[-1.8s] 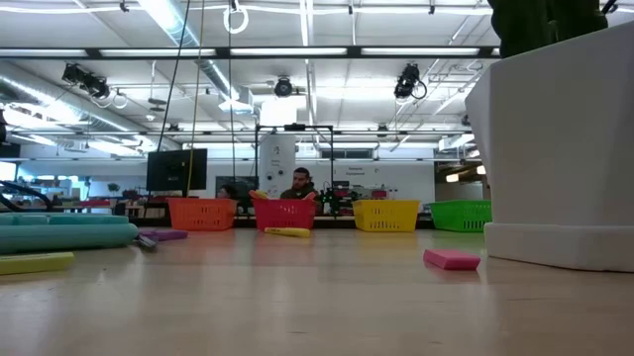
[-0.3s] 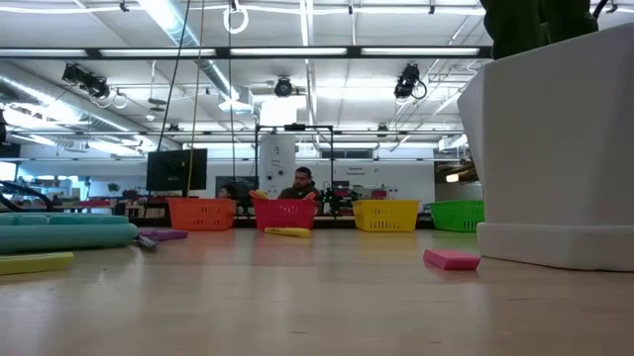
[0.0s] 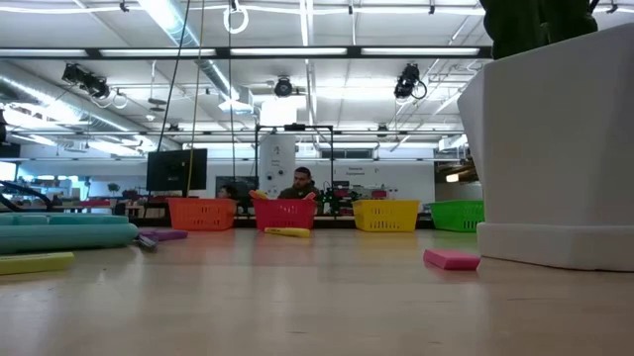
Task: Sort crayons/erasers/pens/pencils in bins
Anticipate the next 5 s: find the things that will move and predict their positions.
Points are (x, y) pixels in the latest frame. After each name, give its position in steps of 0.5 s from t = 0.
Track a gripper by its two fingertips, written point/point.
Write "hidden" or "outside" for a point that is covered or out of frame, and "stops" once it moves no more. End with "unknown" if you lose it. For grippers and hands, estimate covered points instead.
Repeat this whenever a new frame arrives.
robot's left gripper: outside outside outside outside outside outside (251, 4)/outside (244, 15)/(249, 9) stops
robot's right gripper: outside outside outside (624, 184)/(628, 186) (505, 141)/(508, 143) (425, 145)/(427, 147) (382, 180)/(384, 182) (385, 205)/(388, 206) (387, 206)/(392, 207) (382, 192)/(387, 194) (456, 155)/(464, 158)

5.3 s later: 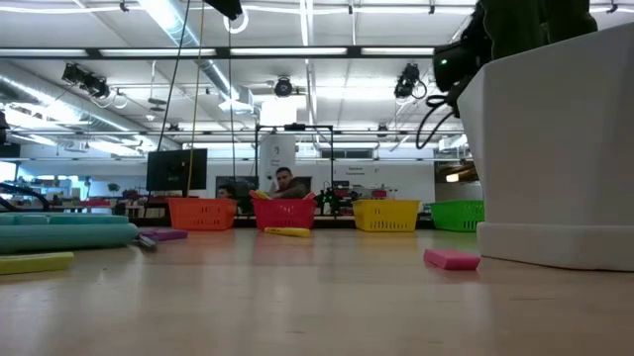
robot's left gripper: (236, 21)/(241, 16) (235, 21)/(241, 15) (235, 19)/(243, 12) (238, 18)/(245, 11) (220, 26)/(225, 19) (220, 26)/(225, 19) (220, 25)/(226, 18) (220, 21)/(227, 12) (220, 17)/(228, 7) (221, 14)/(229, 4) (221, 11)/outside
robot's right gripper: (507, 153)/(523, 157) (624, 168)/outside (624, 177)/outside outside outside outside outside outside outside outside outside

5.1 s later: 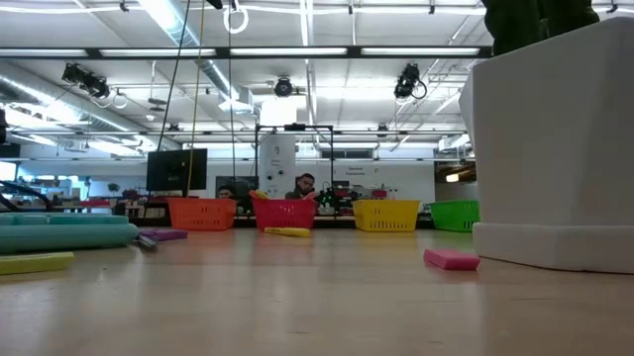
robot's left gripper: (221, 10)/outside (221, 5)/outside (221, 3)/outside (221, 4)/outside (222, 5)/outside (222, 5)/outside (222, 5)/outside (222, 6)/outside (226, 4)/outside (252, 15)/(261, 7) (267, 15)/(277, 6)
robot's right gripper: outside outside outside outside outside (619, 225)/(625, 225) (495, 192)/(499, 193) (401, 152)/(403, 154) (387, 187)/(389, 187) (384, 202)/(387, 203) (385, 203)/(389, 204)

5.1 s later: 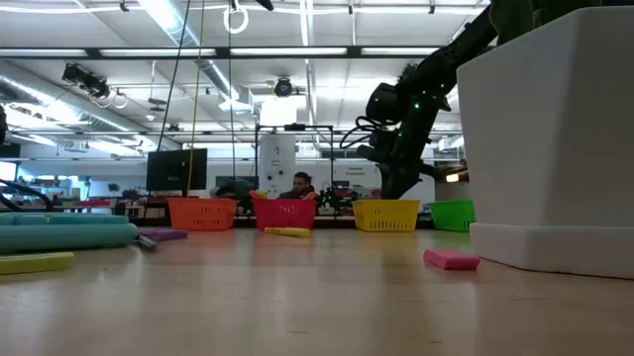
white pot with green cactus: (560, 139) (560, 139) (560, 139) (560, 139) (560, 139) (566, 139) (578, 139) (577, 139) stops
robot's left gripper: (272, 12)/(282, 3) outside outside outside outside outside outside outside stops
robot's right gripper: (385, 203)/(390, 204) (403, 190)/(411, 191) (435, 161)/(450, 163) (477, 161)/(502, 158) (554, 182)/(593, 177) outside outside outside outside outside outside

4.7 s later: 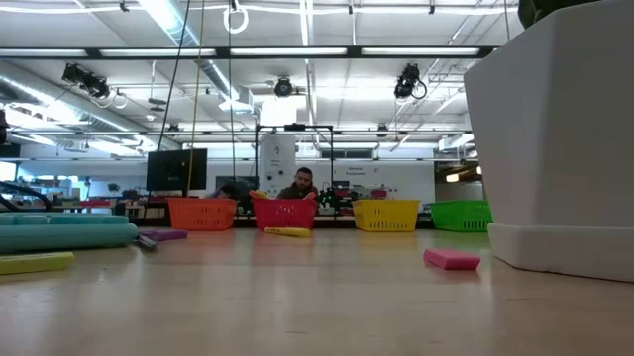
white pot with green cactus: (573, 138) (572, 138) (571, 138) (569, 138) (565, 137) (560, 137) stops
robot's right gripper: outside outside outside outside outside (631, 218)/outside (605, 225)/outside (602, 248)/(626, 249) (605, 248)/(613, 248) (591, 240)/(598, 240) (504, 199)/(509, 200)

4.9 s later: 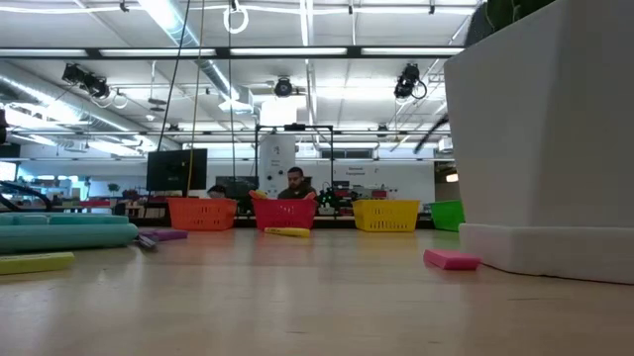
robot's left gripper: outside outside (261, 11)/outside (254, 19)/(262, 8) (256, 19)/(265, 8) (257, 21)/(265, 10) (257, 21)/(265, 11) (257, 21)/(265, 12) (245, 29)/(254, 20) outside outside
robot's right gripper: (528, 211)/(534, 211) (421, 156)/(425, 157) (384, 179)/(387, 180) (392, 209)/(395, 210) (384, 211)/(388, 211) (389, 214)/(393, 215) (385, 211)/(395, 213) (403, 156)/(413, 160) (480, 94)/(487, 101) outside outside

